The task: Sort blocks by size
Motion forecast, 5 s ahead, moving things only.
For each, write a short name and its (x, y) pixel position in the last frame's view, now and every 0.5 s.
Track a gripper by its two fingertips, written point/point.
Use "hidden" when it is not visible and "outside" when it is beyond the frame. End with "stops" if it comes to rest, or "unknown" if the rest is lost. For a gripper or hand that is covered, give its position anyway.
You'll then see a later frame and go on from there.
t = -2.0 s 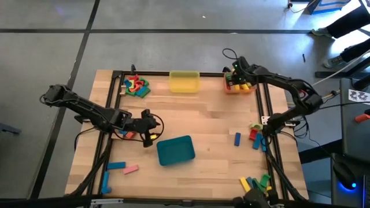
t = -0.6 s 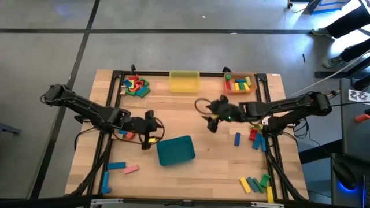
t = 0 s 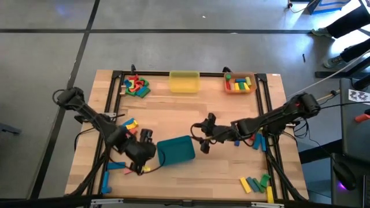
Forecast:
blue cylinder block: (106, 190) hidden hidden hidden hidden hidden hidden hidden hidden (131, 177) (155, 155)
robot's left gripper: (153, 148)/(150, 158) (131, 167)/(127, 177) (115, 178)/(111, 189) (111, 182)/(106, 192) (108, 182)/(104, 192) (107, 183)/(104, 194) (104, 184)/(102, 194) (103, 186)/(100, 194) (104, 187)/(102, 193) (130, 172)/(129, 177) (158, 147)/(157, 152)
robot's right gripper: (191, 137)/(194, 127) (189, 149)/(192, 138) (184, 154)/(186, 144) (184, 158)/(186, 148) (184, 157)/(186, 147) (184, 157)/(186, 147) (184, 157)/(186, 147) (184, 157)/(186, 147) (184, 157)/(186, 147) (183, 154)/(186, 144) (179, 150)/(179, 139)

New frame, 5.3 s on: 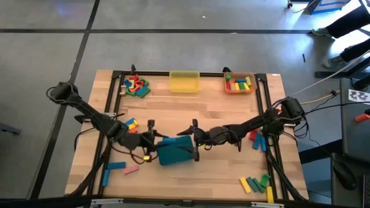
blue cylinder block: (169, 141) (176, 131) (177, 129) (177, 129) (176, 130) (178, 127) (195, 109) (218, 86) hidden hidden hidden
robot's left gripper: (169, 138)/(168, 143) (176, 126)/(176, 132) (176, 127)/(176, 132) (176, 127)/(176, 132) (176, 127)/(175, 132) (176, 127)/(175, 134) (166, 119)/(166, 129) stops
robot's right gripper: (177, 146)/(177, 134) (174, 136)/(174, 126) (174, 135)/(174, 126) (174, 137)/(174, 125) (175, 134)/(175, 128) (175, 133)/(175, 127) (192, 108)/(195, 103) (226, 81)/(230, 79) (233, 81)/(237, 80) (232, 83)/(240, 81) (225, 105)/(234, 101)

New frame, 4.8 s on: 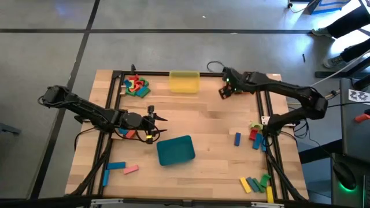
red arch block: (253, 135) (253, 135) (253, 135) (253, 135) hidden hidden hidden (216, 118) (206, 99) (197, 84) (197, 79)
robot's right gripper: (226, 92)/(235, 88) (228, 120)/(237, 117) (234, 135)/(244, 132) (244, 139)/(252, 133) (247, 141)/(255, 135) (251, 139)/(253, 138) (238, 134)/(239, 133) (216, 120)/(217, 119) (205, 104)/(206, 102) (196, 89)/(197, 87) (196, 83)/(196, 82)

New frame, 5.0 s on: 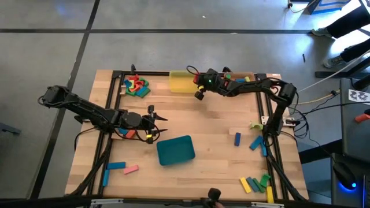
light green arch block: (256, 127) (256, 127) (256, 127) (256, 127) (256, 127) (256, 127) (256, 127) (256, 127) (256, 127) (247, 120) (240, 114)
robot's right gripper: (196, 83)/(196, 82) (196, 84)/(197, 82) (198, 88)/(201, 82) (222, 113)/(226, 107) (241, 122)/(245, 116) (247, 126)/(254, 119) (252, 130)/(256, 122) (253, 131)/(257, 122) (253, 129)/(255, 124) (246, 124)/(247, 119) (230, 111)/(231, 106)

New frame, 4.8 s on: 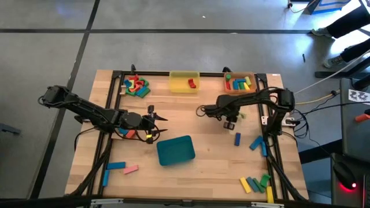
light green arch block: (240, 114) hidden (190, 73) hidden hidden (176, 83) stops
robot's left gripper: (168, 121)/(168, 129) (168, 121)/(168, 129) (168, 119)/(168, 127) (168, 119)/(168, 127) (168, 119)/(168, 127) (168, 119)/(168, 128) (167, 113)/(168, 121) (151, 81)/(156, 86) (144, 77)/(150, 80) (145, 81)/(151, 84) (146, 82)/(151, 85)
robot's right gripper: (236, 117)/(238, 112) (216, 101)/(218, 97) (188, 77)/(191, 73) (187, 79)/(190, 75) (188, 84)/(194, 77) (191, 111)/(195, 101) (199, 127)/(202, 116) (207, 126)/(213, 117) stops

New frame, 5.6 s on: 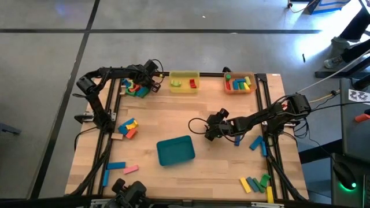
robot's left gripper: (149, 83)/(151, 84) (151, 82)/(152, 83) (173, 81)/(173, 82) (176, 82)/(176, 83) (174, 81)/(174, 84) (163, 78)/(165, 83) (142, 83)/(145, 87) (134, 91)/(137, 95) (131, 92)/(133, 96) (135, 97)/(137, 101) (136, 98)/(138, 102)

